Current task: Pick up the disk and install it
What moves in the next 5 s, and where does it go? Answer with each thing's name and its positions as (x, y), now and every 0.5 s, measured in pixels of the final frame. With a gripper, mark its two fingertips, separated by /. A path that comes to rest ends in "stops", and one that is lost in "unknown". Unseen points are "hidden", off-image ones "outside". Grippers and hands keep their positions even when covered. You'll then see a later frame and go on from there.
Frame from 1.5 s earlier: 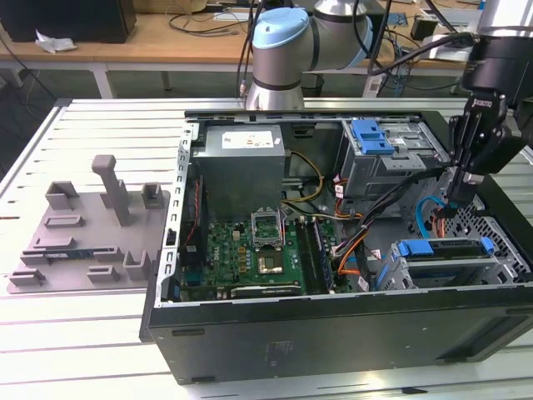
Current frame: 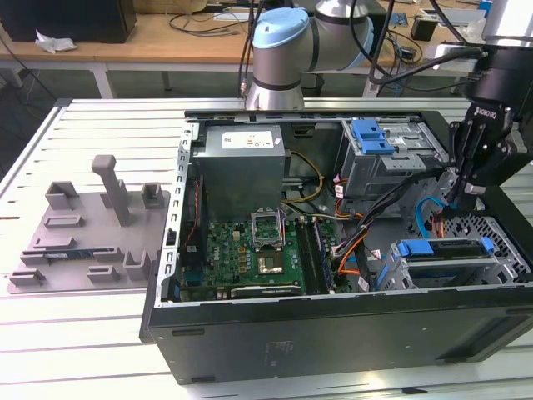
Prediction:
black SATA power connector: (451, 213) (452, 214) (453, 214) (454, 216) (454, 218) (456, 221) (460, 227) (461, 230) (458, 228) (453, 223) (453, 223)
gripper: (458, 205)/(460, 208) (460, 207)/(463, 210) (463, 209)/(466, 211) (465, 211)/(468, 214) (466, 214)/(469, 217) (468, 217)/(471, 220) (466, 227)/(469, 230) (465, 231)/(469, 234) (463, 227)/(465, 230) (459, 221)/(462, 225) (458, 221)/(461, 225)

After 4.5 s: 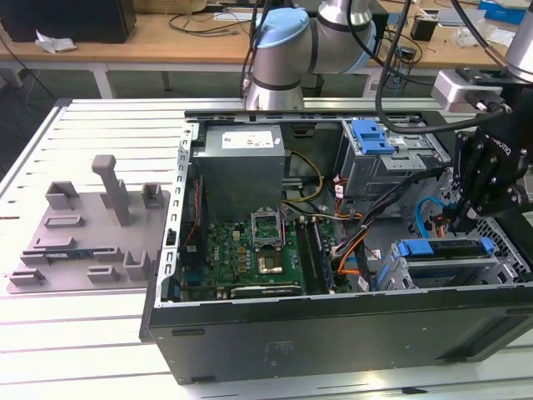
black SATA power connector: (453, 223) (453, 223) (453, 223) (453, 223) (453, 223) (455, 225) (457, 226) (458, 228) (459, 228) stops

